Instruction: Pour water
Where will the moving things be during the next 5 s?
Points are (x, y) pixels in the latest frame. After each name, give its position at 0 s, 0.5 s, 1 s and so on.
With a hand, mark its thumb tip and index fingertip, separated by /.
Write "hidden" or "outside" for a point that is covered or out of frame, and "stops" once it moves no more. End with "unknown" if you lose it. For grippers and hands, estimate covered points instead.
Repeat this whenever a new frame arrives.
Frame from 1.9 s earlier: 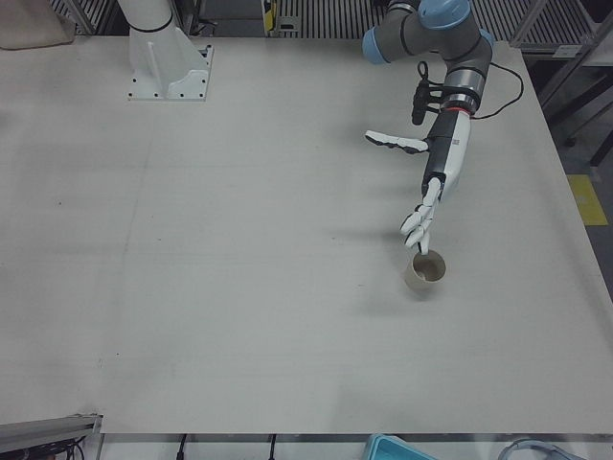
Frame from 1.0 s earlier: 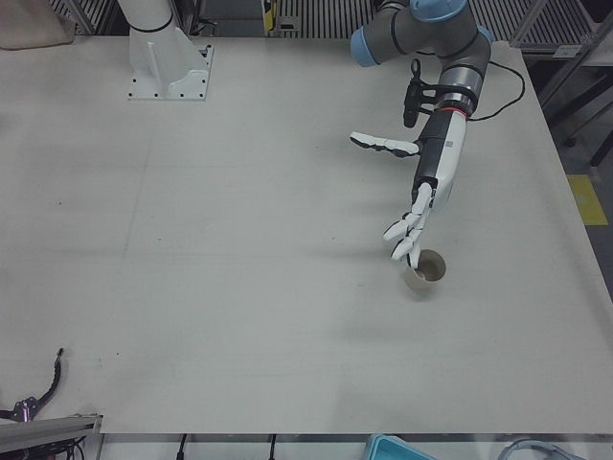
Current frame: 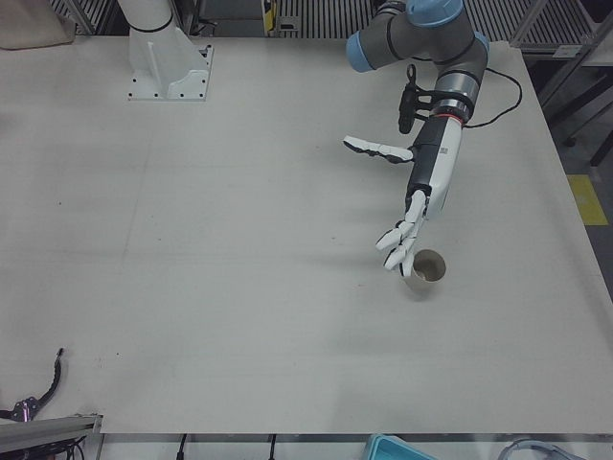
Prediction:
white five-fingered robot hand: (344, 140)/(377, 247) (351, 149)/(390, 259) (358, 159)/(403, 271) (370, 172)/(420, 284) (397, 201)/(453, 298) (416, 213)/(471, 300) (430, 214)/(480, 295) (421, 219)/(463, 299) (405, 226)/(439, 306) (393, 234)/(419, 309) (393, 243)/(415, 297)

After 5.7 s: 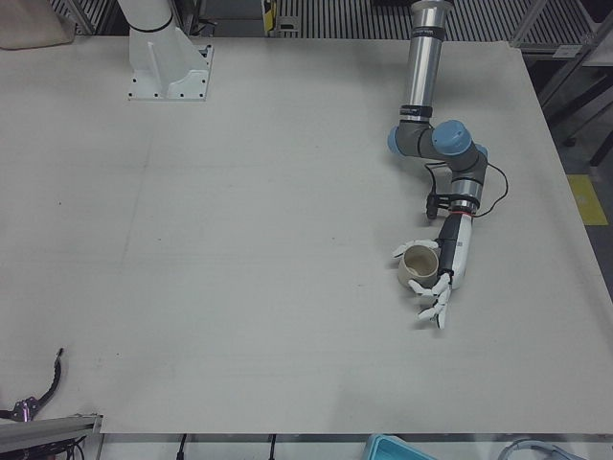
beige cup: (418, 266) (417, 260) (417, 253) (419, 250) (420, 246) (424, 243) (430, 238) (435, 233) (438, 232) stops
white five-fingered robot hand: (394, 255)/(410, 282) (394, 248)/(410, 277) (394, 242)/(411, 272) (395, 239)/(413, 268) (396, 235)/(414, 264) (400, 232)/(419, 261) (407, 227)/(425, 256) (413, 223)/(431, 252) (416, 222)/(435, 250) stops

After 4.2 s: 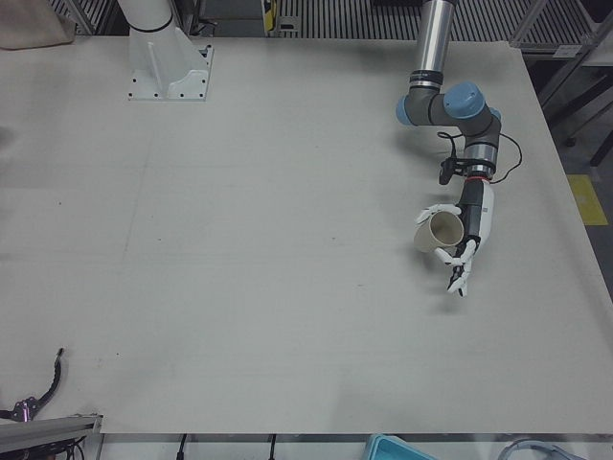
beige cup: (439, 232) (440, 231) (441, 231) (445, 231) (448, 230) (435, 232) (394, 237) (353, 241) (278, 236) (145, 214) (59, 186)
white five-fingered robot hand: (417, 221)/(436, 250) (418, 221)/(437, 250) (419, 220)/(439, 249) (422, 220)/(442, 249) (425, 220)/(446, 248) (411, 220)/(431, 250) (369, 223)/(386, 256) (328, 225)/(341, 262) (256, 217)/(262, 257) (133, 192)/(124, 234) (58, 163)/(35, 207)

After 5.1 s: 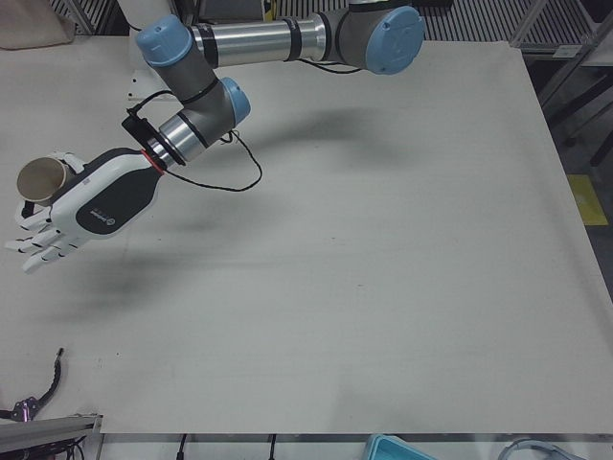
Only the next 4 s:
beige cup: (47, 181) (27, 174) (6, 168) (0, 167) (0, 170) hidden hidden hidden (248, 278)
white five-fingered robot hand: (48, 157)/(22, 202) outside outside outside outside outside outside outside (225, 259)/(231, 302)

